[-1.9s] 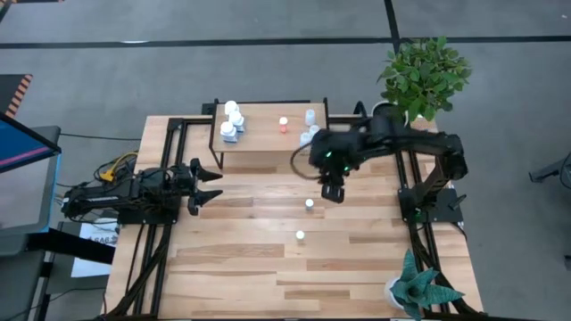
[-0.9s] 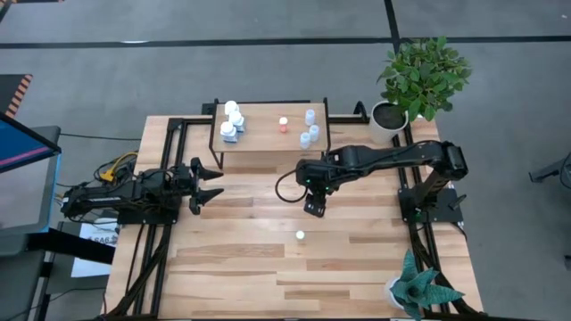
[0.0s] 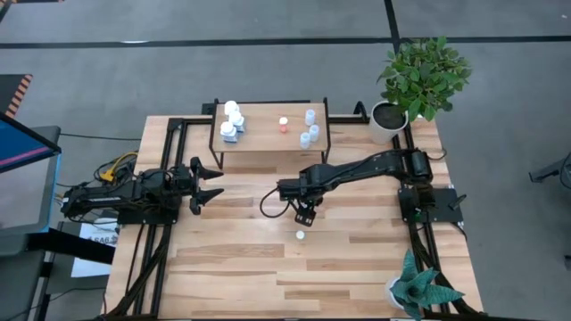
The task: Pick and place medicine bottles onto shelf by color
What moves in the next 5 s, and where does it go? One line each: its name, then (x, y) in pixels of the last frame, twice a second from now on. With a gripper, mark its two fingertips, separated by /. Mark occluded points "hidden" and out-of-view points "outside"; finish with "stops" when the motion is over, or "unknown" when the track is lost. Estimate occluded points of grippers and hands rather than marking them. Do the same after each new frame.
teal bottle with white cap: hidden hidden hidden hidden (276, 150) (281, 144) (285, 138) (288, 137) (288, 138) hidden hidden
robot's right gripper: (307, 213)/(313, 197) (308, 210)/(314, 197) (312, 206)/(314, 201) (288, 189)/(289, 183) (278, 150)/(279, 144) (286, 139)/(287, 134) (287, 137)/(288, 132) (290, 137)/(291, 132) (291, 140)/(292, 134) (289, 141)/(290, 132) (288, 139)/(289, 128)

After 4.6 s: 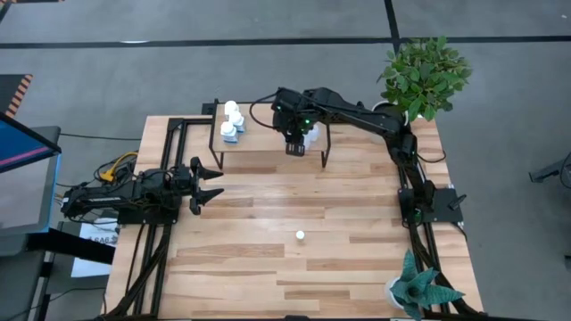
robot's left gripper: (224, 175)/(225, 189) (224, 175)/(225, 189) (224, 175)/(225, 189) (224, 175)/(225, 189) (220, 173)/(218, 186) (248, 178)/(247, 194) (279, 210)/(279, 226) (306, 227)/(305, 243) (304, 227)/(305, 243) (304, 230)/(304, 240) (306, 227)/(307, 232)
robot's right gripper: (288, 141)/(289, 131) (288, 137)/(289, 127) (305, 159)/(307, 149) (313, 206)/(313, 195) (324, 225)/(326, 215) (336, 202)/(339, 194) (353, 205)/(355, 197) (357, 210)/(358, 200) (361, 215)/(362, 206) stops

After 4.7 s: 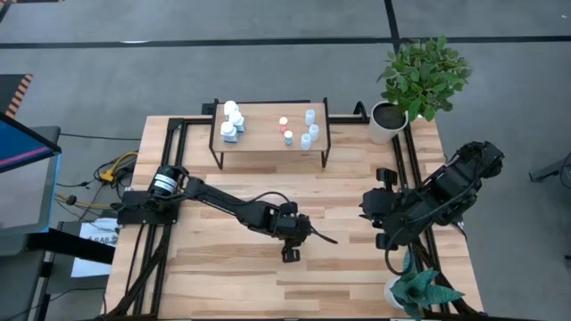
robot's left gripper: (304, 234)/(304, 239) (306, 212)/(306, 218) (291, 165)/(290, 171) (270, 138)/(270, 143) (266, 119)/(265, 123) (275, 118)/(275, 122) (275, 114)/(275, 119) stops
robot's right gripper: (361, 216)/(362, 206) (361, 216)/(362, 206) (361, 216)/(362, 206) (361, 215)/(361, 206) (350, 194)/(353, 185) (345, 177)/(349, 169) stops

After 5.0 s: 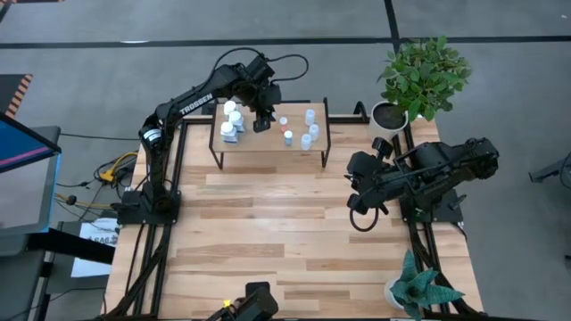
robot's left gripper: (274, 112)/(275, 120) (274, 111)/(275, 121) (272, 108)/(273, 122) (272, 118)/(273, 133) (262, 144)/(263, 159) (235, 145)/(239, 161) (217, 153)/(222, 168) (233, 157)/(238, 172) (233, 158)/(238, 172) (233, 158)/(238, 172) (260, 146)/(262, 163)
robot's right gripper: (345, 176)/(349, 167) (345, 176)/(349, 168) (345, 177)/(349, 169) (345, 177)/(349, 169) (332, 160)/(337, 153) (302, 151)/(305, 144) (292, 136)/(295, 130) (294, 138)/(297, 131) (295, 142)/(297, 136) (292, 144)/(296, 132) (305, 139)/(310, 124)

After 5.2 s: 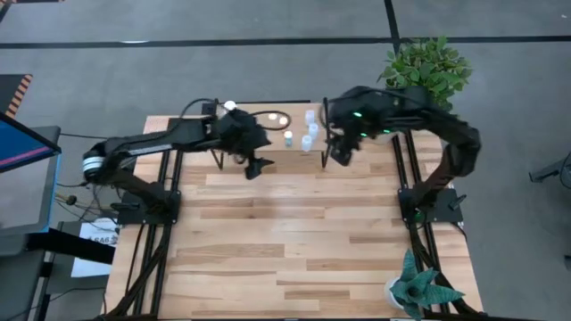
teal bottle with white cap: (288, 138) (288, 138) (288, 138) (289, 139) (289, 139) (289, 139) (286, 138) (276, 132) stops
robot's left gripper: (271, 144)/(273, 162) (289, 128)/(290, 146) (292, 130)/(292, 147) (289, 128)/(290, 145) (290, 130)/(291, 147) (291, 130)/(291, 145) (288, 135)/(289, 142) (276, 132)/(277, 138) (272, 131)/(273, 136) stops
robot's right gripper: (322, 142)/(328, 128) (359, 152)/(363, 137) (371, 159)/(373, 143) (372, 164)/(373, 147) (372, 164)/(373, 147) (372, 164)/(373, 147) (372, 164)/(373, 146) (367, 169)/(368, 152) stops

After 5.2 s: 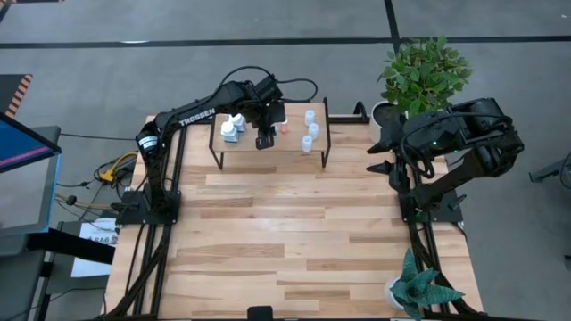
robot's left gripper: (275, 128)/(275, 133) (274, 125)/(275, 134) (270, 126)/(272, 138) (255, 125)/(258, 137) (245, 125)/(250, 138) (217, 132)/(224, 144) (209, 140)/(216, 152) (211, 138)/(219, 150) (211, 138)/(219, 150) (220, 136)/(227, 148) (251, 119)/(255, 129)
robot's right gripper: (366, 170)/(367, 153) (366, 170)/(367, 153) (366, 170)/(367, 153) (366, 170)/(367, 153) (331, 158)/(337, 142) (320, 158)/(323, 148) (309, 162)/(309, 161) (305, 147)/(305, 147) (305, 141)/(305, 141) (301, 127)/(301, 127) (311, 122)/(311, 121)

